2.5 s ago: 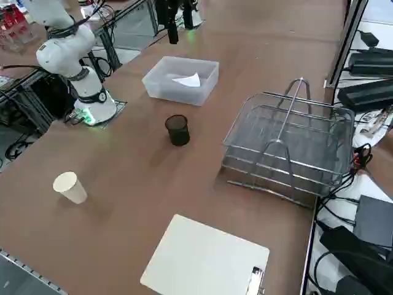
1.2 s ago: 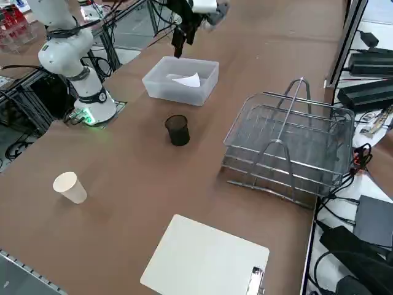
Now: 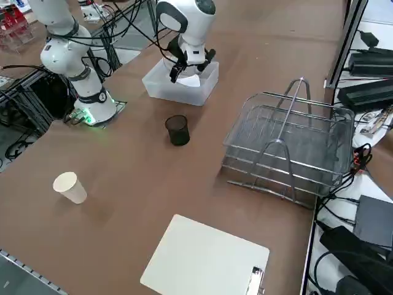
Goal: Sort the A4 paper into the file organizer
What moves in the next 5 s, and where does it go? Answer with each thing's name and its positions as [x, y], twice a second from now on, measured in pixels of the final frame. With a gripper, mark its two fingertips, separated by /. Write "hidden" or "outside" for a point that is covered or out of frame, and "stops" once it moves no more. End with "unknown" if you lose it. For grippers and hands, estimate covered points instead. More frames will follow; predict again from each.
white A4 paper sheet: [184, 83] [184, 83] [184, 83] [184, 83] [187, 78] [192, 70] [204, 64] [239, 58] [263, 58] [256, 74] [259, 85]
gripper: [173, 82]/[183, 70] [168, 84]/[177, 73] [166, 86]/[174, 76] [166, 85]/[171, 80] [169, 82]/[169, 82] [176, 69]/[176, 69] [187, 51]/[187, 50] [208, 32]/[208, 32] [238, 17]/[238, 17] [251, 27]/[251, 27] [258, 39]/[259, 39]

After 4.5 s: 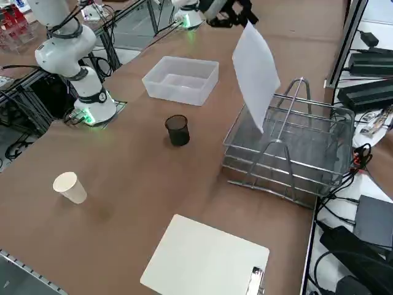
white A4 paper sheet: [256, 74] [259, 85] [260, 93] [260, 97] [277, 108] [280, 114] [278, 118] [279, 124] stops
gripper: [251, 27]/[251, 27] [258, 39]/[259, 39] [264, 46]/[265, 46] [260, 48]/[261, 47] [250, 78]/[251, 77] [242, 84]/[242, 83] [230, 99]/[230, 99] [232, 98]/[232, 98] [239, 99]/[240, 99] [244, 95]/[244, 95] [246, 92]/[246, 92]

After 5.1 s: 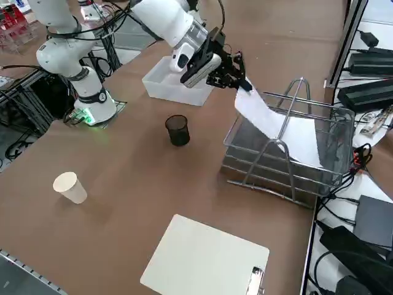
white A4 paper sheet: [281, 126] [274, 126] [276, 128] [280, 130] [284, 129] [285, 131] [284, 133] stops
gripper: [247, 91]/[247, 91] [254, 88]/[254, 88] [253, 96]/[253, 96] [253, 100]/[253, 100] [260, 98]/[260, 98] [262, 102]/[265, 101] [252, 103]/[269, 95] [229, 95]/[252, 81] [213, 73]/[232, 57] [203, 62]/[218, 47] [192, 50]/[208, 35]

